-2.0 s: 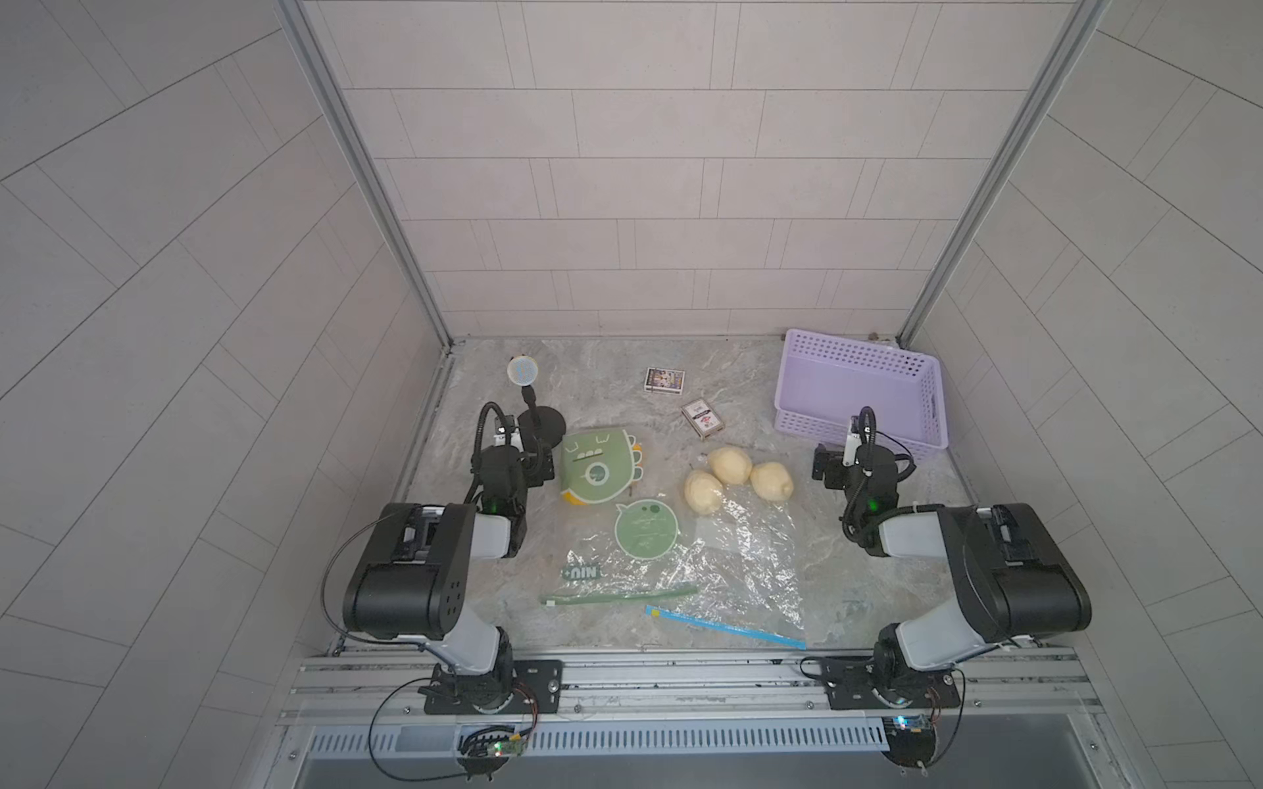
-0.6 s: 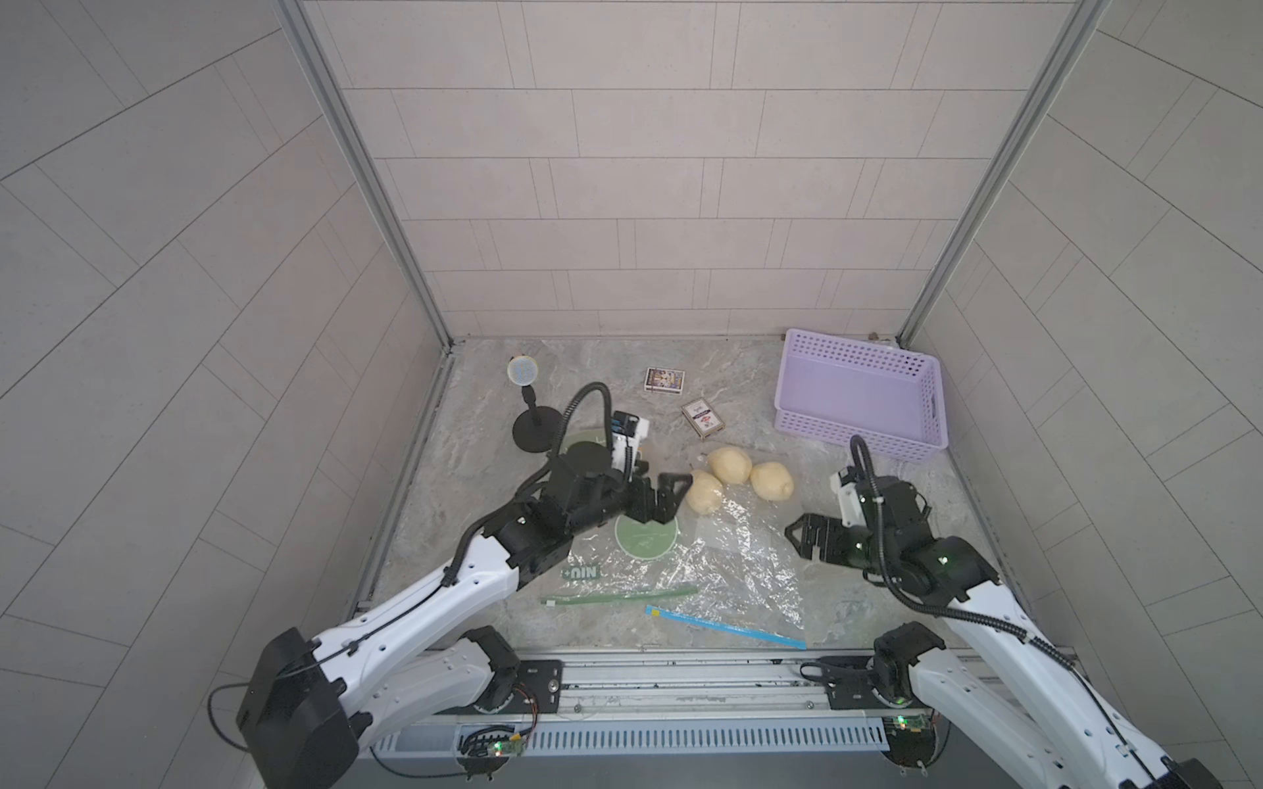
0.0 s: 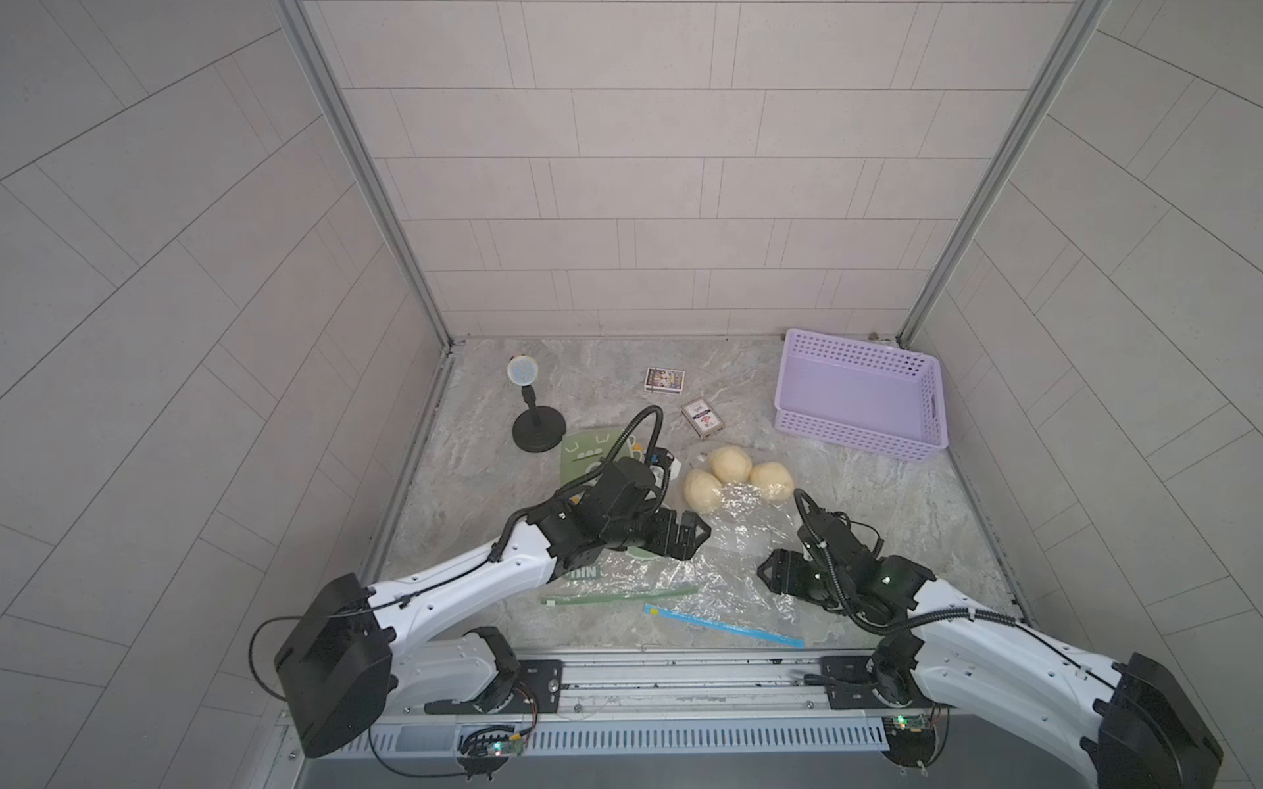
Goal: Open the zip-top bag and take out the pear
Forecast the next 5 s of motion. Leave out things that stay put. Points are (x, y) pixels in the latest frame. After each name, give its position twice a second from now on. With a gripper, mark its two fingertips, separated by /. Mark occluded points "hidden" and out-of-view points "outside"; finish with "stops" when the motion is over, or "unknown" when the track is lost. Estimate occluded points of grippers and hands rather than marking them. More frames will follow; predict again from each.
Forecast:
clear zip-top bag with blue seal: (736, 546) (746, 503) (738, 491) (730, 479) (736, 479) (736, 469) (735, 481) (740, 476) (774, 454) (744, 454) (749, 452)
pale yellow pear: (772, 481) (764, 466) (768, 472) (772, 479) (785, 489) (764, 497) (762, 510) (765, 512) (799, 529) (764, 544) (775, 537)
pale yellow pear: (730, 466) (728, 458) (729, 464) (730, 469) hidden (720, 499) (720, 502) (724, 501) (772, 503) (728, 514) (739, 505)
pale yellow pear: (703, 493) (703, 477) hidden hidden hidden (689, 491) (690, 494) (694, 487) (752, 469) (708, 479) (717, 469)
left gripper: (710, 529)/(689, 554) (722, 450)/(703, 477) (730, 460)/(710, 477) (738, 469)/(718, 477) (734, 458)/(722, 466) (730, 446)/(724, 450) (737, 458)/(731, 462) (712, 429)/(708, 434) (610, 335)/(634, 353) (652, 345)/(666, 367) (699, 361)/(704, 375)
right gripper: (758, 570)/(774, 590) (758, 501)/(760, 505) (757, 472)/(759, 476) (756, 444)/(758, 448) (770, 434)/(772, 438) (787, 436)/(789, 442) (773, 451)/(772, 459) (782, 438)/(782, 444) (795, 400)/(795, 406) stops

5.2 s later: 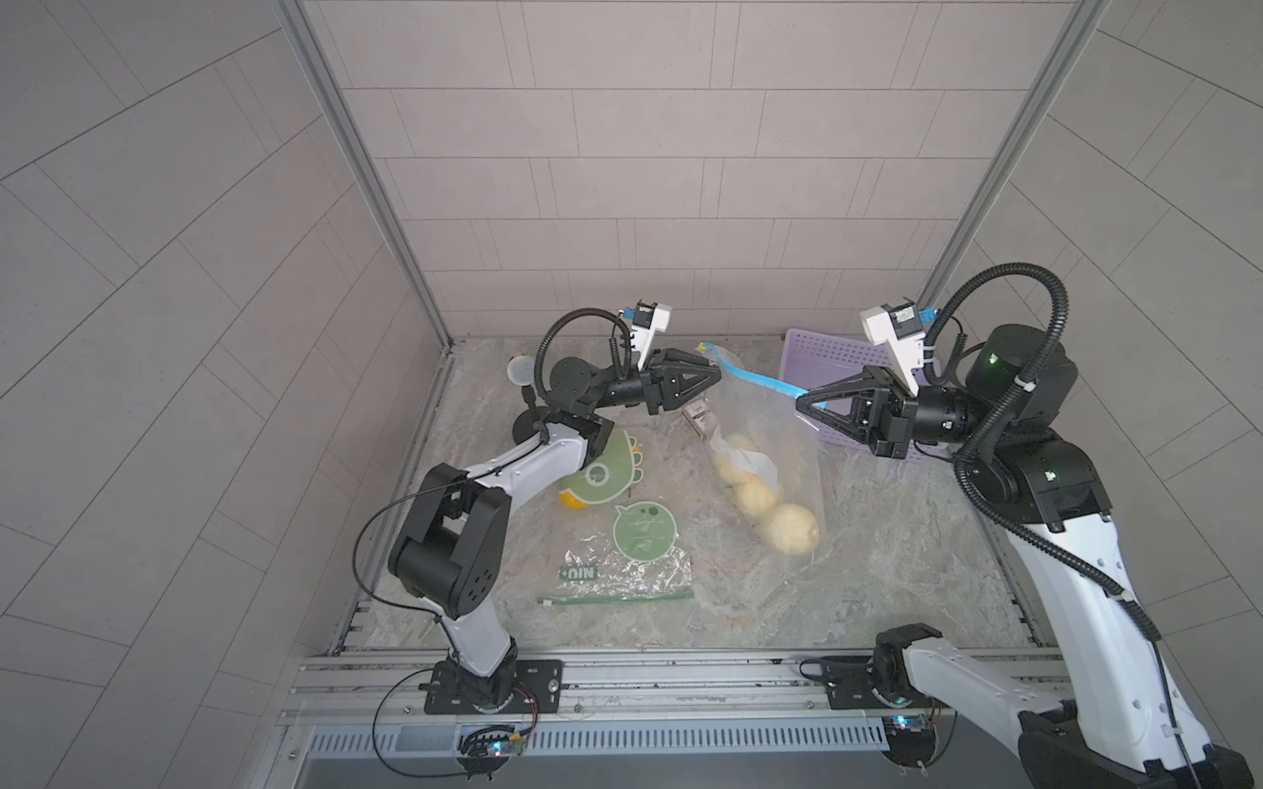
clear zip-top bag with blue seal: (760, 452) (742, 453) (722, 422) (745, 434) (741, 425) (739, 427) (747, 445) (750, 462) (753, 451) stops
pale yellow pear: (791, 529) (748, 521) (689, 443) (734, 505) (715, 483) (709, 485) (720, 512) (728, 533) (734, 503) (729, 507) (723, 495)
pale yellow pear: (758, 495) (722, 489) (677, 425) (691, 485) (677, 464) (671, 467) (680, 486) (685, 513) (692, 489) (686, 497) (681, 490)
pale yellow pear: (734, 460) (705, 459) (668, 413) (679, 458) (667, 442) (663, 445) (669, 460) (669, 487) (677, 468) stops
left gripper: (718, 369)/(720, 377) (712, 374)/(712, 378) (693, 364)/(693, 368) (698, 369)/(698, 373) (700, 376)/(700, 380) (701, 377)/(701, 381) (706, 379)/(706, 385) stops
right gripper: (795, 400)/(795, 406) (800, 393)/(798, 401) (778, 372)/(770, 391) (725, 396)/(705, 430) (736, 372)/(711, 403) (726, 380)/(709, 398) (733, 386)/(723, 401) (736, 396)/(724, 412) (736, 396)/(724, 412) (725, 382)/(716, 402) (714, 376)/(709, 392)

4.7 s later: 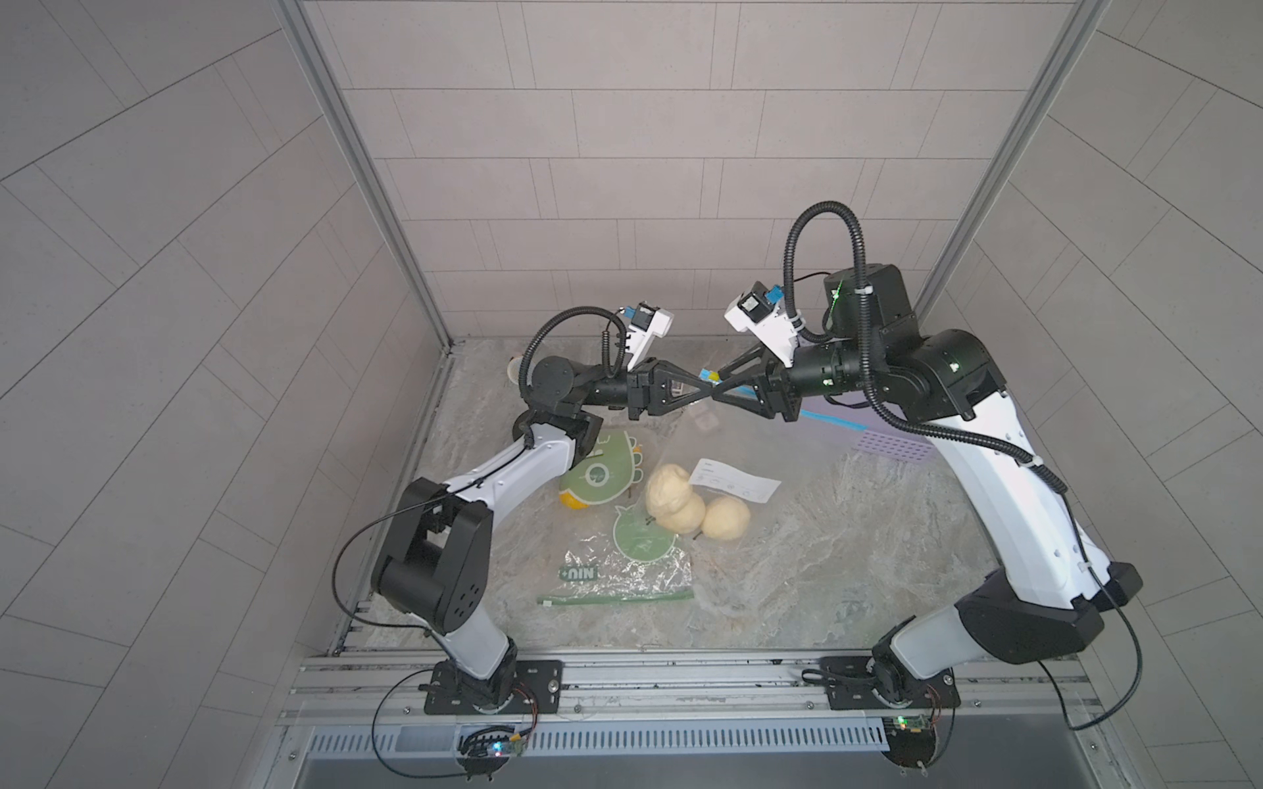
clear zip-top bag with blue seal: (750, 454) (750, 436) (752, 452) (741, 437) (740, 434) (747, 434) (744, 441) (733, 431) (724, 412) (721, 393) (748, 375)
pale yellow pear: (724, 519) (722, 479) (730, 519) (717, 495) (720, 492) (729, 488) (721, 497) (712, 487) (706, 472) (707, 452) (770, 428)
pale yellow pear: (681, 511) (681, 475) (685, 511) (678, 497) (680, 494) (686, 484) (679, 492) (670, 484) (663, 471) (664, 453) (724, 428)
pale yellow pear: (669, 487) (669, 460) (671, 485) (666, 477) (668, 475) (672, 465) (665, 470) (656, 464) (649, 450) (650, 432) (703, 414)
left gripper: (712, 387)/(712, 391) (712, 387)/(712, 391) (712, 387)/(712, 391) (710, 380)/(710, 383) (709, 376)/(709, 380) (710, 378)/(710, 382) (712, 379)/(712, 383) (703, 362)/(703, 366) (692, 338)/(692, 342) (692, 317)/(692, 321) (718, 312)/(718, 316)
right gripper: (718, 373)/(710, 394) (710, 379)/(708, 391) (710, 381)/(708, 391) (723, 357)/(716, 374) (720, 348)/(711, 367) (705, 362)/(702, 371) (713, 370)/(711, 376) (741, 377)/(739, 383) (791, 381)/(790, 387) (817, 375)/(817, 381) (807, 355)/(807, 361)

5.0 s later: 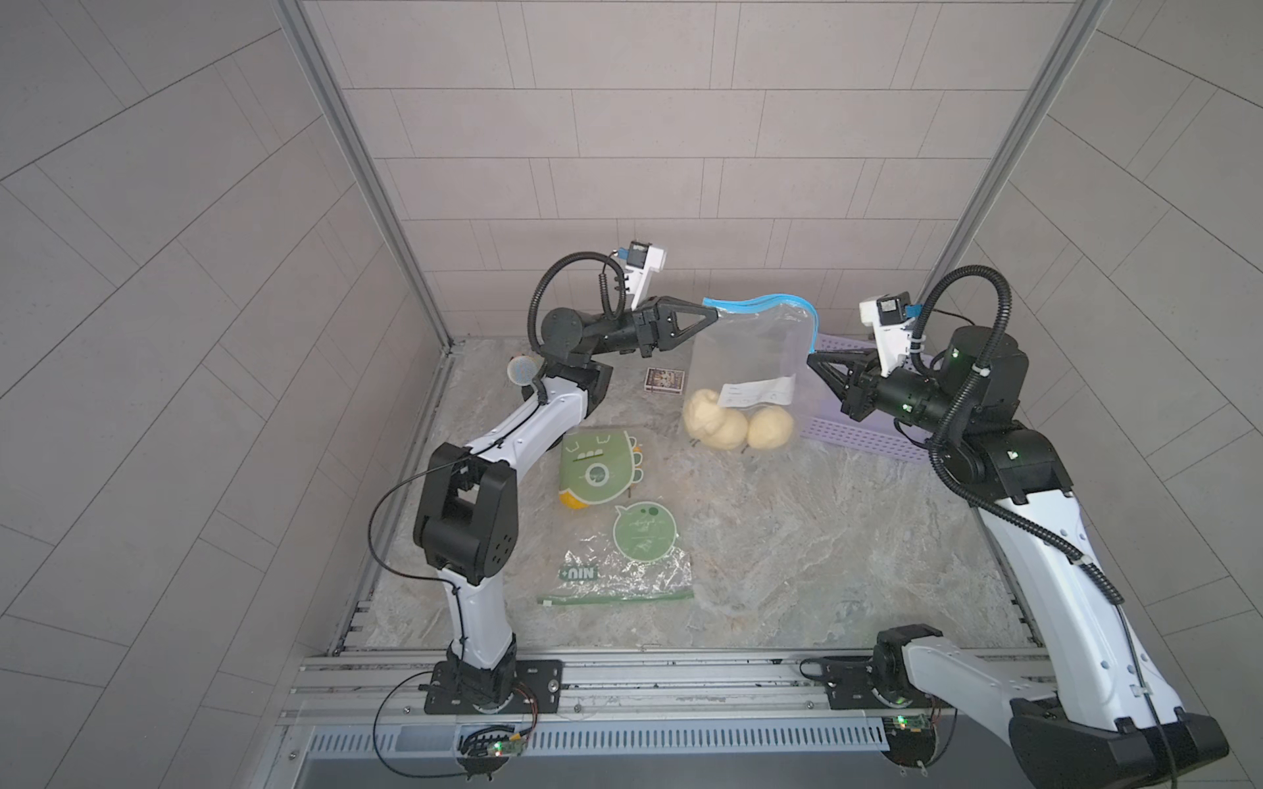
clear zip-top bag with blue seal: (748, 375) (750, 440) (731, 460) (736, 469) stops
pale yellow pear: (770, 428) (775, 498) (768, 505) stops
pale yellow pear: (724, 428) (739, 476) (733, 487) (734, 485) (730, 503) (730, 503) hidden (728, 501) stops
pale yellow pear: (703, 414) (712, 459) (703, 478) (704, 485) (703, 513) (701, 511) hidden (699, 507) stops
left gripper: (718, 312)/(718, 316) (726, 386)/(726, 390) (719, 416)/(719, 422) (724, 457)/(722, 463) (730, 462)/(730, 465) (717, 447)/(717, 453) (747, 475)/(746, 481) (777, 482)/(774, 489) (779, 469)/(775, 476) stops
right gripper: (807, 355)/(807, 361) (779, 453)/(779, 459) (763, 489)/(763, 495) (788, 495)/(788, 501) (783, 495)/(783, 501) (785, 495)/(785, 501) (785, 495)/(785, 501) (784, 496)/(784, 502) (783, 497)/(783, 503) (782, 498)/(782, 504) (784, 471)/(771, 486)

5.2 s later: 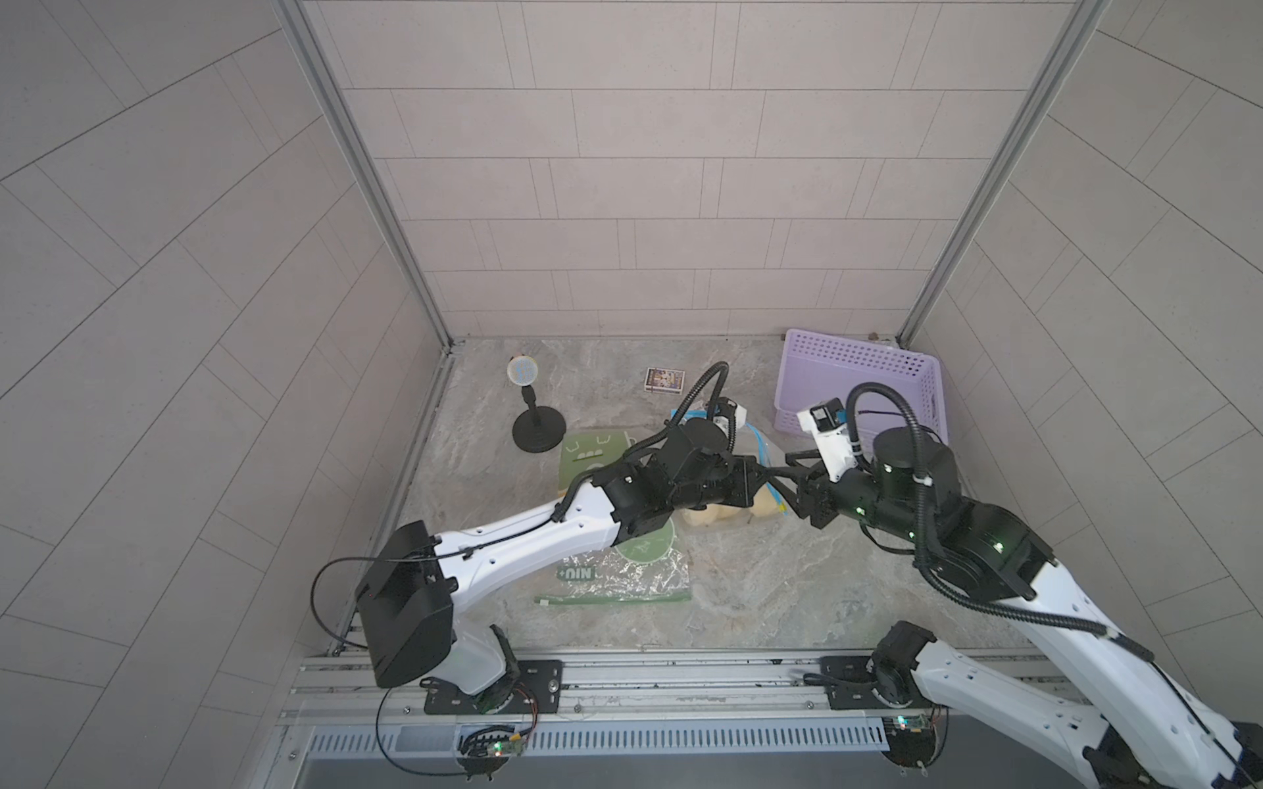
clear zip-top bag with blue seal: (732, 471) (728, 471) (732, 471) (733, 469) (738, 435) (704, 397) (726, 442) (733, 469) (722, 475) (742, 515) (746, 521)
pale yellow pear: (764, 499) (764, 499) (764, 499) (764, 499) (761, 495) (672, 414) (711, 433) (731, 445) (728, 448) (738, 467) (742, 469)
pale yellow pear: (728, 501) (728, 501) (728, 501) (728, 500) (723, 479) (653, 424) hidden hidden hidden hidden (708, 471)
pale yellow pear: (699, 507) (699, 507) (699, 507) (699, 504) (695, 467) (648, 440) (663, 465) (671, 479) hidden hidden (683, 495)
left gripper: (770, 471)/(768, 477) (768, 471)/(766, 477) (771, 473)/(769, 479) (769, 469)/(767, 475) (735, 409)/(733, 415) (715, 373)/(715, 379) (724, 429)/(722, 435) (733, 463)/(731, 469) (742, 471)/(740, 477) (785, 529)/(782, 537) (699, 414)/(689, 426)
right gripper: (785, 456)/(766, 475) (766, 462)/(758, 475) (771, 448)/(771, 457) (765, 438)/(767, 446) (788, 386)/(790, 391) (774, 403)/(776, 409) (818, 469)/(818, 477) (812, 501)/(812, 508) (752, 491)/(752, 499) (789, 509)/(793, 525) (783, 509)/(772, 521)

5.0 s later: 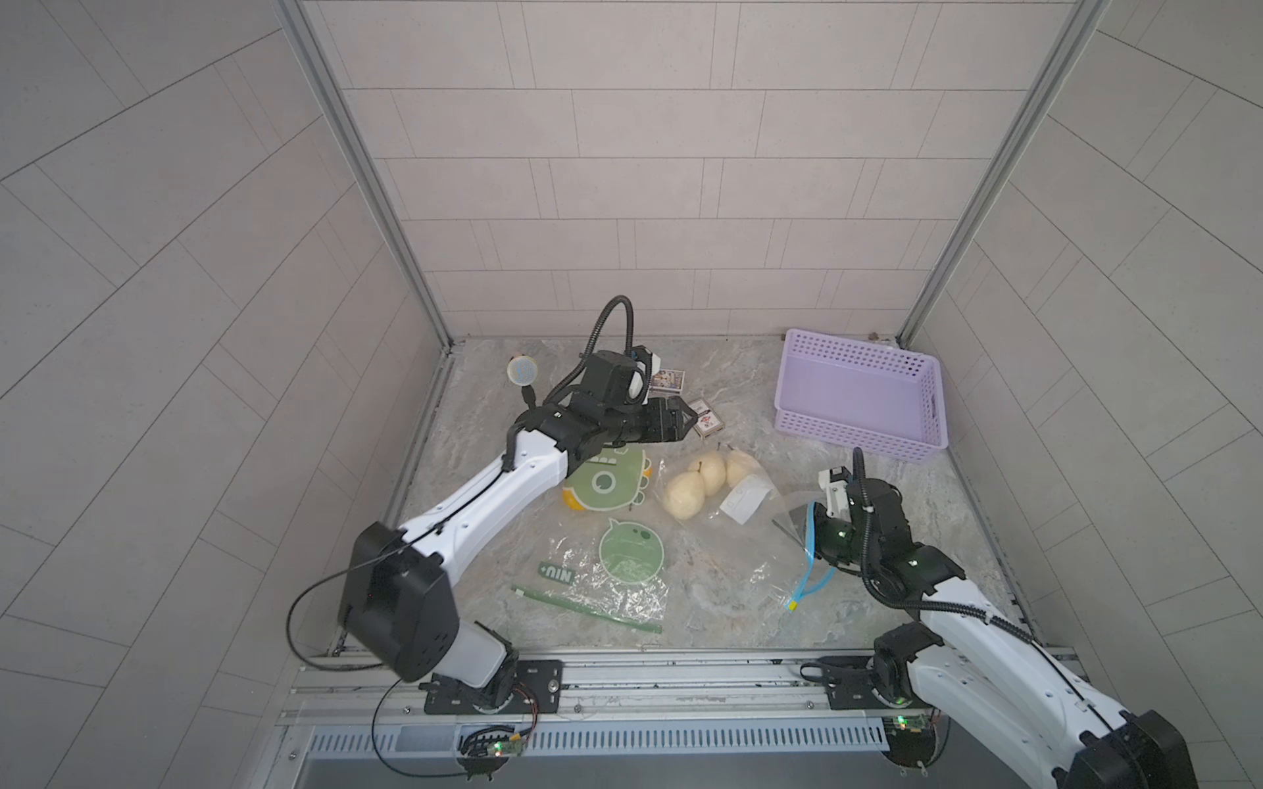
pale yellow pear: (742, 469) (742, 471) (740, 471) (744, 540) (754, 544) (750, 537) (768, 515) (786, 523) stops
pale yellow pear: (708, 471) (708, 473) (708, 471) (726, 487) (724, 483) (718, 479) (722, 481) (737, 494) (734, 497) stops
pale yellow pear: (683, 495) (683, 497) (691, 505) (710, 469) (693, 483) (691, 495) (693, 497) (702, 499) (697, 499) (692, 493) (689, 487)
left gripper: (699, 414)/(689, 426) (689, 446)/(689, 462) (687, 469)/(685, 477) (705, 450)/(703, 456) (691, 479)/(689, 485) (689, 493)/(687, 499) (675, 493)/(673, 497) (666, 488)/(664, 494) (663, 483)/(661, 489) (659, 476)/(657, 482) (654, 474)/(652, 480)
right gripper: (783, 509)/(772, 521) (785, 515)/(774, 527) (782, 519)/(770, 531) (774, 523)/(764, 535) (766, 527)/(758, 540) (752, 517)/(738, 533) (776, 503)/(760, 521) (794, 509)/(781, 525) stops

